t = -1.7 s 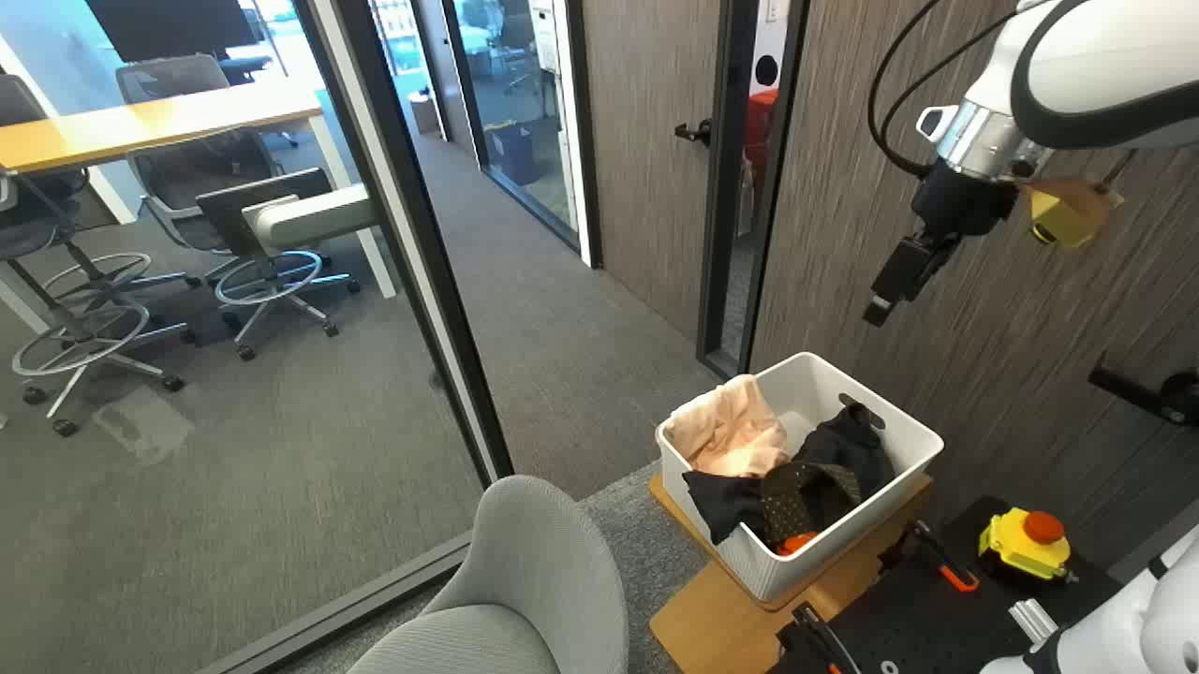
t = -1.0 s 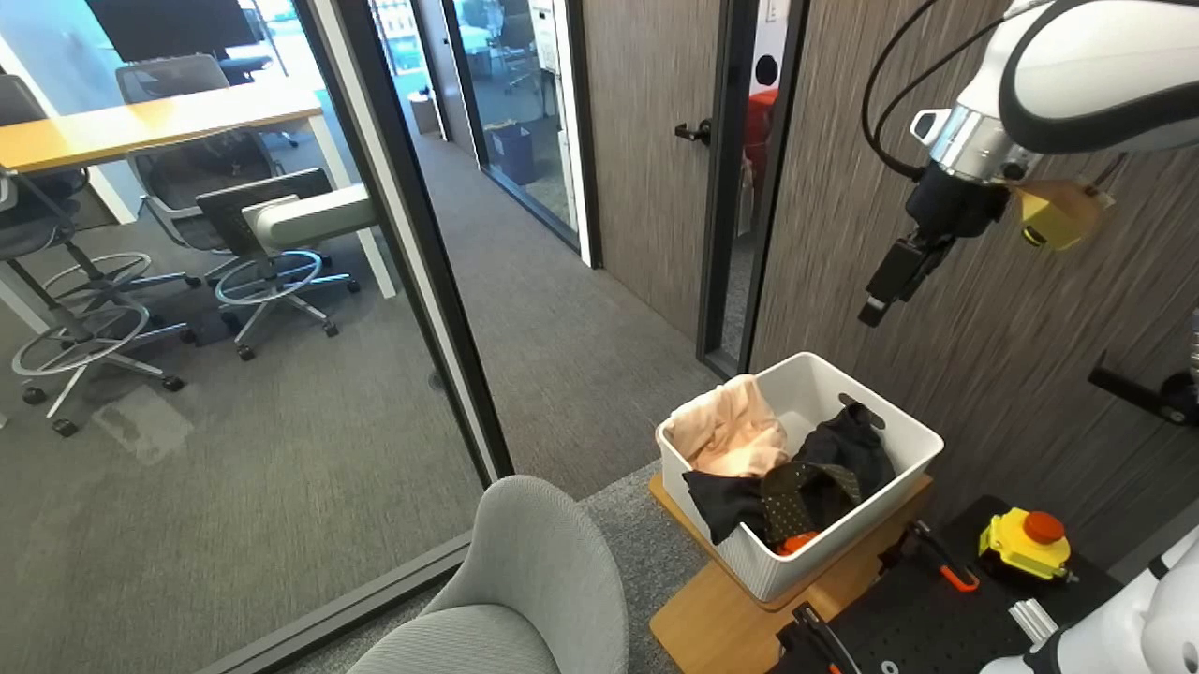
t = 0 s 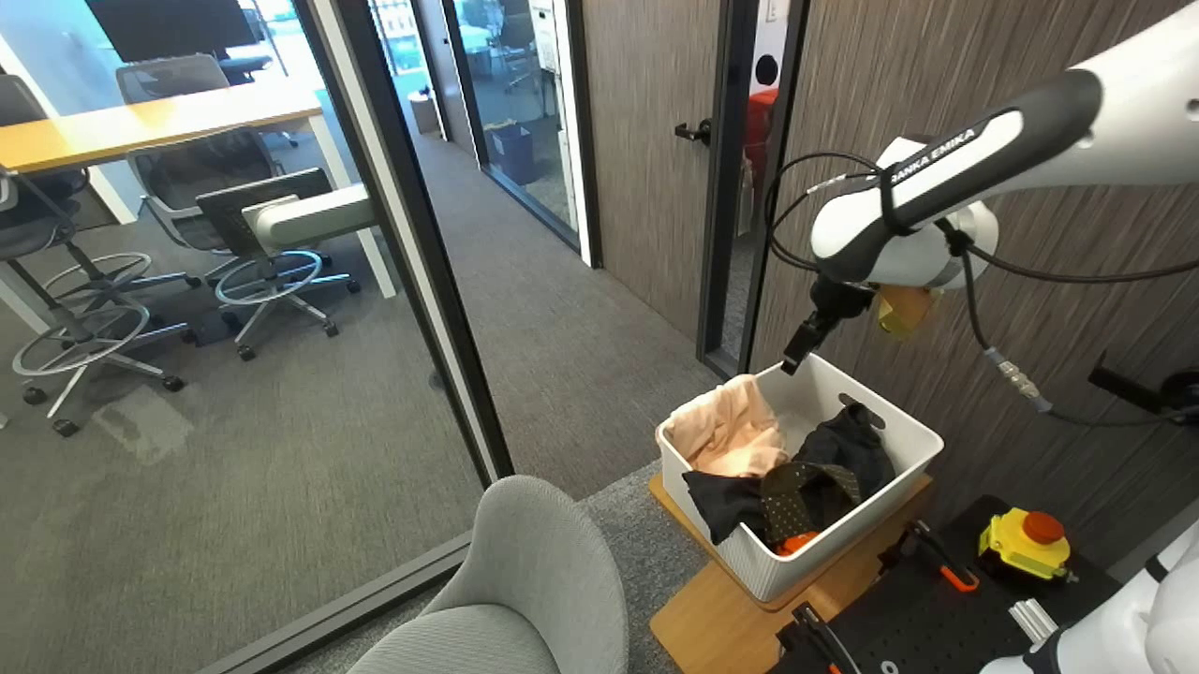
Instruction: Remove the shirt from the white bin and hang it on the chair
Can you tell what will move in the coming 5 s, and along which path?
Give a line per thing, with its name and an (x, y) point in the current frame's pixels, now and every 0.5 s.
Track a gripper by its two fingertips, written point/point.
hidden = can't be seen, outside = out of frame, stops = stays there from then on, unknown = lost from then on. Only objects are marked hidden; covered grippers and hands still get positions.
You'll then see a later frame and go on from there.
peach shirt: (727, 431) (727, 431) (727, 431) (725, 430) (721, 429) (719, 429) (719, 429) (719, 429) (713, 427) (701, 422) (689, 416)
gripper: (812, 347)/(789, 371) (781, 375)/(761, 394) (776, 398)/(757, 415) (764, 408)/(746, 422) (746, 420)/(730, 432) (736, 429)/(724, 438) (732, 434)/(723, 441) (726, 438)/(724, 440) (722, 438)/(721, 439) (709, 434)/(709, 434) (690, 402)/(690, 402)

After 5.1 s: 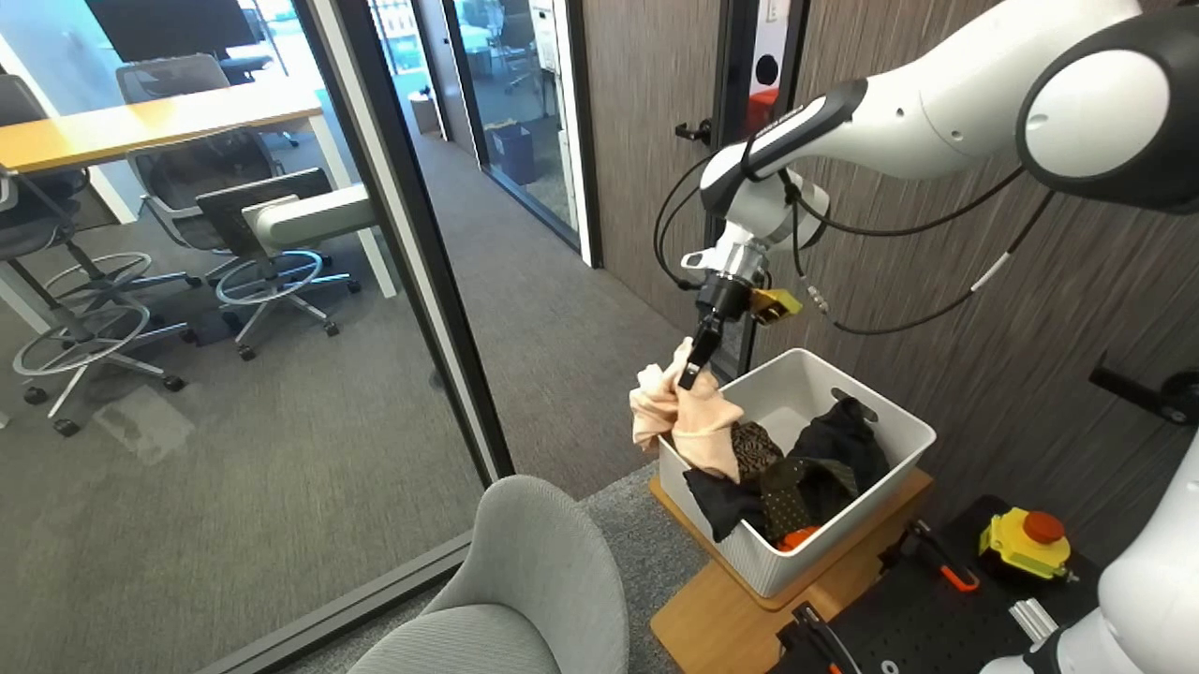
peach shirt: (686, 412) (654, 370) (617, 368) (589, 402) (576, 438) (572, 474) (575, 496) (578, 515) (579, 532) stops
gripper: (683, 389)/(684, 389) (658, 331)/(660, 331) (619, 323)/(622, 322) (597, 369)/(601, 369) (577, 407)/(581, 406) (582, 441)/(587, 439) (586, 465)/(591, 463) (592, 483)/(598, 480) (598, 504)/(603, 501) (599, 517)/(604, 514) (595, 515)/(615, 499)

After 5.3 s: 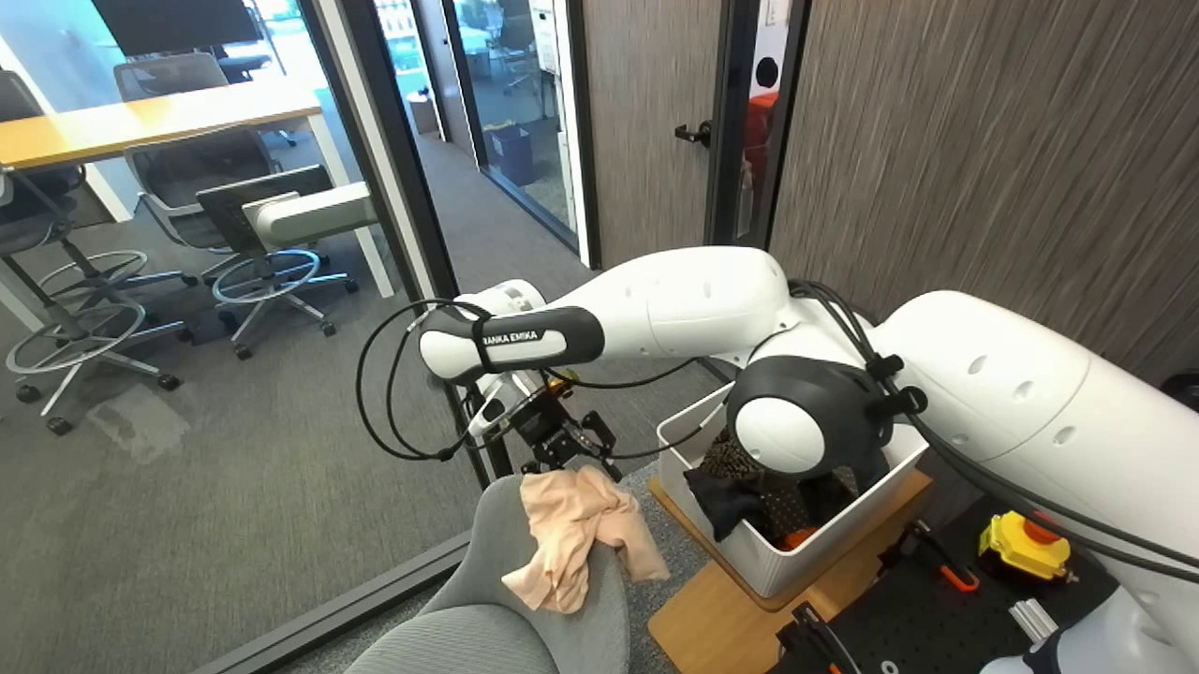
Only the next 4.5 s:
gripper: (583, 508)/(619, 481) (580, 470)/(618, 446) (586, 395)/(619, 384) (609, 294)/(637, 292) (633, 226)/(647, 229) (660, 191)/(650, 197) (680, 197)/(639, 203) (702, 224)/(648, 235) (759, 295)/(701, 317) (851, 433)/(793, 482)

